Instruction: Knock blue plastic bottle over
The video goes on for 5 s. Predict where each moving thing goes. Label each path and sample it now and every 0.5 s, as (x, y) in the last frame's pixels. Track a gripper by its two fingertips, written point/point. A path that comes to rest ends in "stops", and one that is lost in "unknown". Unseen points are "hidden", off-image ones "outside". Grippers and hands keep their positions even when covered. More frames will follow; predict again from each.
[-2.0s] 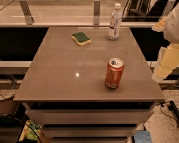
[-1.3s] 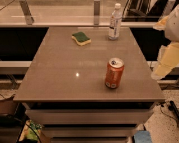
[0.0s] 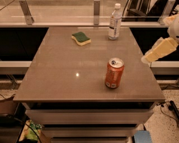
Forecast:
robot gripper with yellow fingers: (143, 61)/(147, 54) (142, 55)/(145, 49) (141, 53)/(145, 47) (139, 45)/(143, 40) (137, 38)/(140, 33) (133, 33)/(137, 28) (128, 31)/(132, 26) (124, 29)/(128, 24) (119, 27)/(124, 22) (117, 26)/(121, 22) (114, 27)/(118, 22)

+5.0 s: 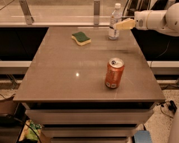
clear plastic bottle with white cap: (115, 23) (115, 23) (115, 23) (115, 23) (115, 23) (115, 23) (112, 23) (111, 23) (110, 23) (111, 23) (114, 22)
robot gripper with yellow fingers: (114, 27)/(118, 22) (109, 26)/(114, 22) (107, 26)/(112, 22) (106, 27)/(111, 22) (105, 28)/(110, 23) (104, 29)/(109, 24) (105, 27)/(108, 25) (105, 27)/(106, 24) (105, 27)/(106, 24) (106, 26)/(107, 24) (109, 25)/(110, 23)

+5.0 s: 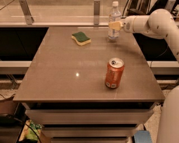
clear plastic bottle with white cap: (114, 22) (118, 20) (121, 19) (123, 20) (123, 26) (123, 32) (122, 37) (120, 40) (118, 42) (116, 43) (116, 43)
robot gripper with yellow fingers: (109, 25)/(110, 23) (112, 24)/(113, 21) (115, 22)/(116, 20) (116, 24)/(117, 22) (117, 30)/(118, 27) (116, 35)/(118, 32) (116, 39)/(119, 36) (114, 42)/(118, 39) (112, 44)/(117, 40) (111, 44)/(116, 41) (110, 45)/(115, 41)

